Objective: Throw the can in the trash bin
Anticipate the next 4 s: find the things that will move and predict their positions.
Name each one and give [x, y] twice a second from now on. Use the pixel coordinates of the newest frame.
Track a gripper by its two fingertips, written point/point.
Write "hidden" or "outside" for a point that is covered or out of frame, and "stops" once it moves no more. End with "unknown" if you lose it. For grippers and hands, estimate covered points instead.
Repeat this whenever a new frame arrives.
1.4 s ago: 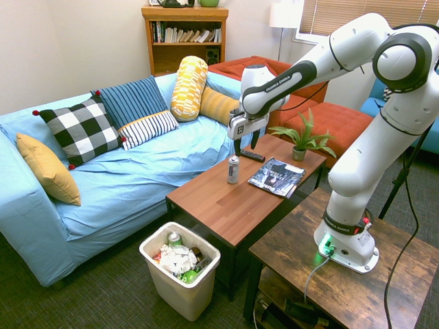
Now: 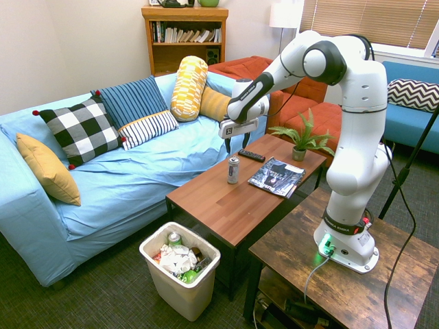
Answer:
silver drink can: [233, 170] [233, 170] [233, 170] [233, 170] [227, 166] [210, 155] [194, 161] [185, 182] [175, 203]
robot gripper: [229, 153]/[244, 147] [227, 159]/[242, 153] [225, 164]/[240, 159] [225, 168]/[239, 162] [222, 162]/[234, 157] [205, 152]/[217, 147] [189, 159]/[201, 152] [179, 181]/[191, 173] [170, 204]/[180, 194]

